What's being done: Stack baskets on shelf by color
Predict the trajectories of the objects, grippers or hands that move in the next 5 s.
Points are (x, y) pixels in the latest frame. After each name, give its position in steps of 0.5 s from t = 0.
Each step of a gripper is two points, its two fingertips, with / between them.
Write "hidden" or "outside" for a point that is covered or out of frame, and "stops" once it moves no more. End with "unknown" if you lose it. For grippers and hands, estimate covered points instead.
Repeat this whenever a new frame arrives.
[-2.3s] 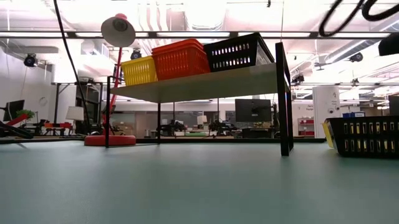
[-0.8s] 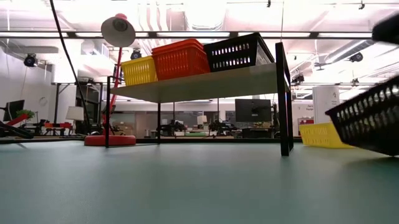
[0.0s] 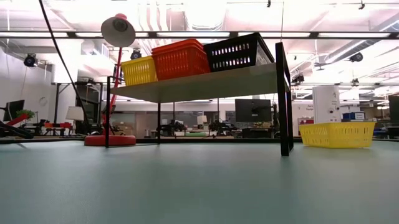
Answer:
black plastic basket: hidden (247, 1) (244, 7) (253, 13) (246, 18) (243, 24) (244, 28) (244, 35) (239, 50) stops
robot's right gripper: outside outside outside outside outside (237, 3)/(237, 3) (242, 17)/(242, 18) (242, 21)/(242, 21) (236, 19)/(239, 22) (234, 17)/(235, 18) (231, 42)/(231, 42)

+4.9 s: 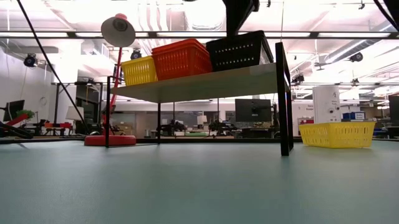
robot's right gripper: (232, 39)/(232, 39) (228, 48)/(228, 48) (220, 45)/(220, 45) (220, 40)/(220, 40) outside (287, 18)/(287, 18) (325, 65)/(325, 65) (337, 90)/(337, 90) (343, 104)/(339, 100) (341, 110)/(340, 105) (339, 118)/(343, 113)

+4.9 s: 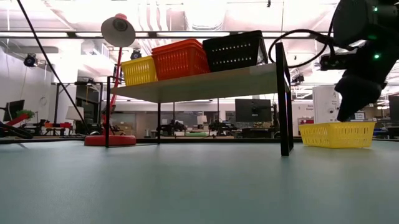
yellow plastic basket: (337, 134) (338, 135) (338, 135) (348, 134) (362, 129) (366, 110) (365, 117) (353, 134) stops
robot's right gripper: (338, 117)/(341, 112) (328, 122)/(331, 116) (330, 127)/(332, 121) (336, 132)/(336, 130) (328, 122)/(328, 122) (329, 78)/(329, 78) (315, 73)/(315, 74) (283, 14)/(278, 38) outside outside outside

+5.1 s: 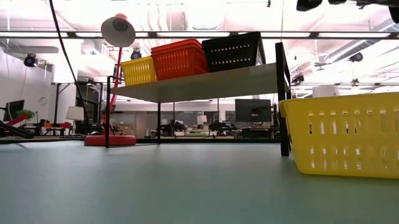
yellow plastic basket: (354, 135) (354, 135) (354, 135) (354, 135) (354, 135) (352, 136) (345, 123) (317, 77) (262, 26) hidden hidden
robot's left gripper: outside outside outside (344, 30)/(362, 19) (363, 74)/(388, 66) (361, 80)/(377, 75) (370, 82)/(371, 82) outside outside outside outside
robot's right gripper: outside outside (310, 7)/(310, 7) outside outside outside (310, 2)/(310, 2) (312, 1)/(312, 1) outside stops

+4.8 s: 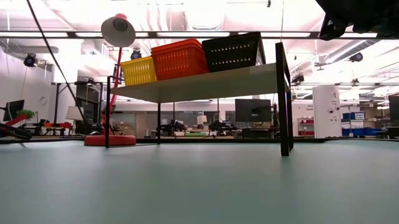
yellow plastic basket: hidden (145, 12) (149, 29) (150, 42) (149, 51) (147, 58) (145, 66) (145, 69) (145, 69) (143, 69) (141, 68)
robot's left gripper: outside outside (140, 14)/(140, 14) (143, 29)/(143, 29) (143, 37)/(143, 38) (145, 44)/(145, 44) (147, 44)/(143, 44) (153, 41)/(152, 39) (155, 63)/(155, 63) (144, 60)/(144, 60) (141, 53)/(141, 53)

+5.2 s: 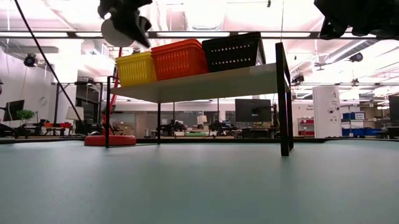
robot's left gripper: (146, 45)/(146, 45) (168, 11)/(168, 11) (189, 24)/(189, 24) (200, 44)/(200, 44) (197, 58)/(197, 58) (200, 56)/(200, 56) (206, 51)/(206, 51) (210, 46)/(210, 46) (200, 26)/(200, 26) (171, 42)/(171, 42) (173, 46)/(173, 46)

